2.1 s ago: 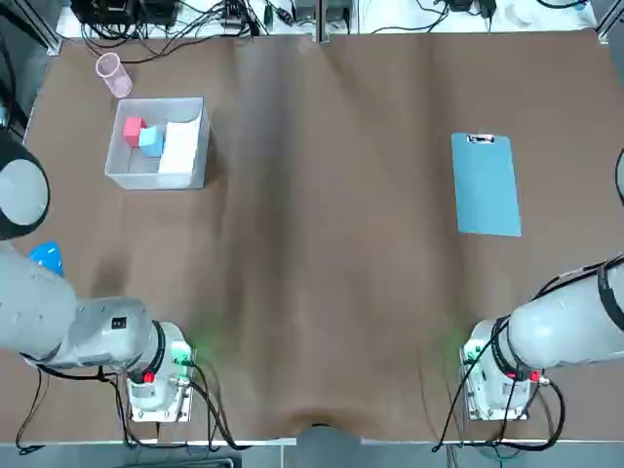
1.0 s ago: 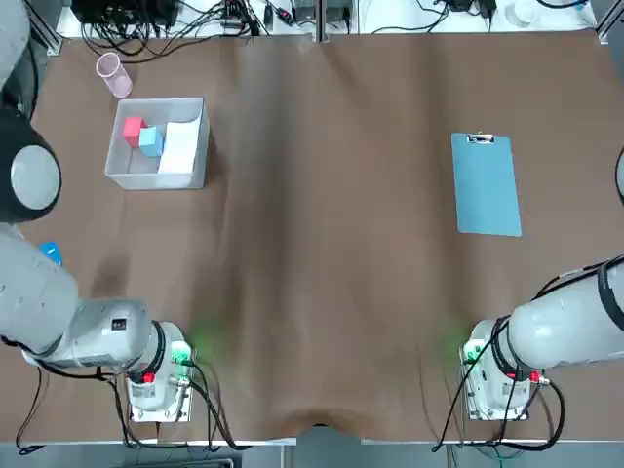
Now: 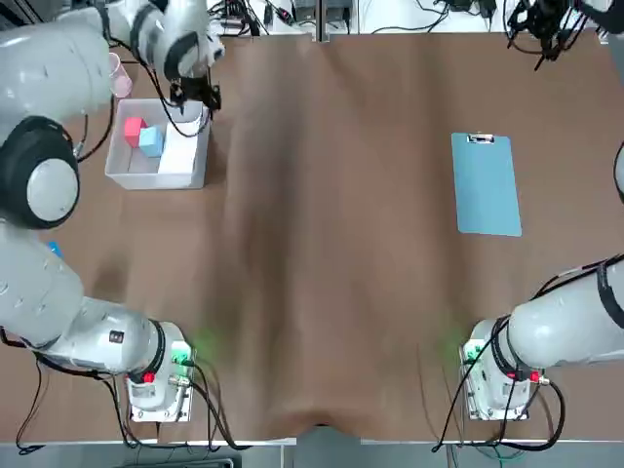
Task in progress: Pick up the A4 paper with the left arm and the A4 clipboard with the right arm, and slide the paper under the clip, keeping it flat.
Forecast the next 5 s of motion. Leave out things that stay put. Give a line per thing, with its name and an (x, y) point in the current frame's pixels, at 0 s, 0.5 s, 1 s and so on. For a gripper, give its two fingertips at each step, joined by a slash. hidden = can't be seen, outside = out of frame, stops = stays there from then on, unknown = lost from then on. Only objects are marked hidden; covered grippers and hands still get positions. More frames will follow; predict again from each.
white paper sheet: (181, 147) (181, 147) (181, 147) (179, 135) (177, 116) (177, 104) (175, 95) (180, 91) (180, 91) (177, 92) (174, 91)
blue clipboard: (486, 184) (486, 184) (486, 184) (486, 184) (486, 184) (486, 184) (486, 184) (485, 181) (486, 178) (487, 169) (479, 147)
left gripper: (182, 116)/(212, 121) (188, 137)/(214, 140) (192, 139)/(203, 140) (185, 117)/(189, 117) (173, 83)/(176, 83) (169, 64)/(173, 64) (163, 51)/(166, 51) (163, 46)/(166, 46) (161, 41)/(164, 41) (158, 41)/(161, 41) (154, 40)/(157, 40)
right gripper: (535, 70)/(508, 48) (514, 102)/(497, 75) (492, 130)/(482, 102) (484, 143)/(478, 121) (481, 146)/(479, 133) (480, 145)/(478, 136) (482, 145)/(480, 137) (481, 143)/(479, 136) (480, 140)/(478, 133) (476, 133)/(474, 125) (465, 114)/(464, 106)

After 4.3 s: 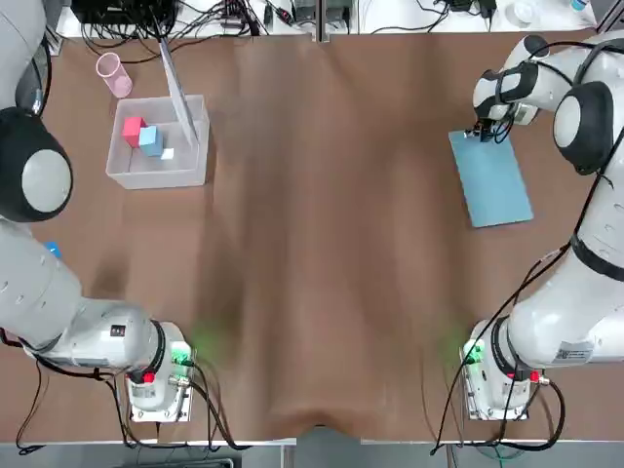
white paper sheet: (178, 93) (175, 92) (172, 90) (169, 88) (165, 83) (161, 84) (167, 85) (177, 85) (184, 82) (205, 66) (207, 66)
blue clipboard: (490, 177) (483, 156) (475, 134) (451, 122) (405, 126) (358, 147) (325, 166) (314, 179) (314, 183) (314, 181) (312, 170)
left gripper: (159, 41)/(162, 41) (156, 41)/(158, 40) (152, 40)/(155, 39) (148, 39)/(151, 38) (142, 37)/(145, 36) (140, 36)/(143, 35) (145, 38)/(148, 37) (157, 40)/(160, 39) (165, 39)/(168, 38) (191, 31)/(194, 30) (192, 30)/(195, 29)
right gripper: (481, 140)/(479, 133) (470, 121)/(468, 113) (459, 102)/(457, 94) (433, 91)/(431, 83) (386, 91)/(383, 83) (346, 109)/(343, 102) (319, 126)/(318, 118) (311, 138)/(310, 130) (311, 142)/(310, 135) (312, 138)/(311, 131) (313, 130)/(312, 120)

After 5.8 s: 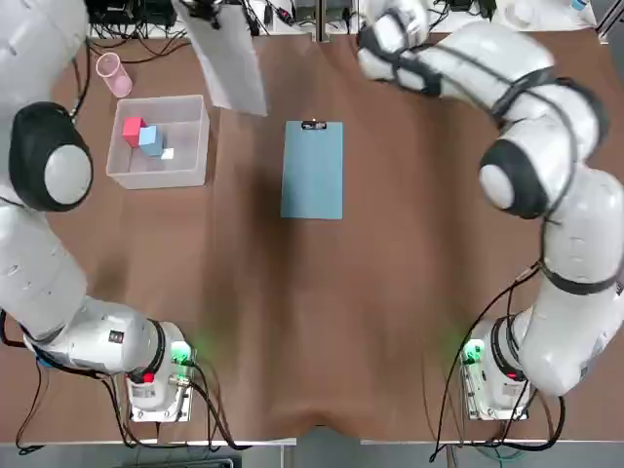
white paper sheet: (226, 58) (280, 80) (294, 98) (305, 114) (310, 129) (295, 99) (299, 72) (307, 78) (311, 103) (309, 115) (310, 136)
left gripper: (216, 28)/(219, 27) (275, 55)/(278, 54) (290, 75)/(293, 74) (302, 95)/(305, 94) (308, 113)/(311, 112) (292, 75)/(295, 74) (294, 59)/(297, 58) (303, 64)/(306, 63) (308, 106)/(310, 105) (310, 131)/(313, 130) (311, 150)/(314, 149)
right gripper: (367, 66)/(365, 49) (431, 42)/(429, 22) (513, 35)/(491, 22) (561, 25)/(531, 16) (559, 11)/(538, 1) (547, 11)/(527, 0) outside (554, 10)/(518, 10) stops

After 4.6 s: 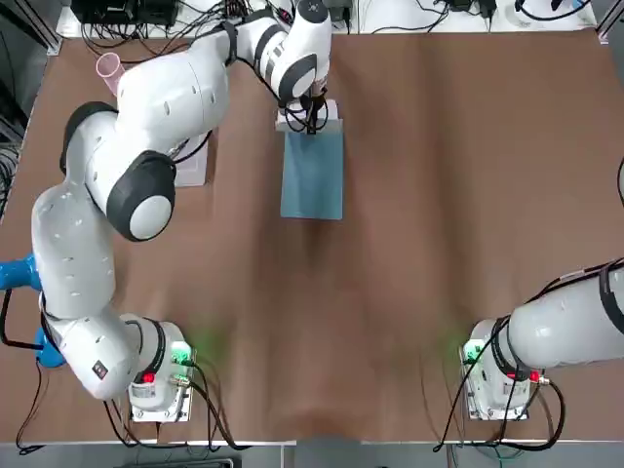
white paper sheet: (309, 117) (310, 140) (309, 151) (307, 145) (311, 147) (312, 149) (314, 154) (312, 154) (312, 155) (313, 168) (313, 176)
left gripper: (310, 135)/(313, 134) (311, 154)/(314, 153) (310, 160)/(313, 159) (308, 148)/(311, 147) (312, 148)/(315, 147) (312, 151)/(315, 150) (314, 159)/(317, 158) (312, 160)/(315, 159) (309, 163)/(313, 153) (298, 148)/(304, 131) (268, 114)/(274, 97)

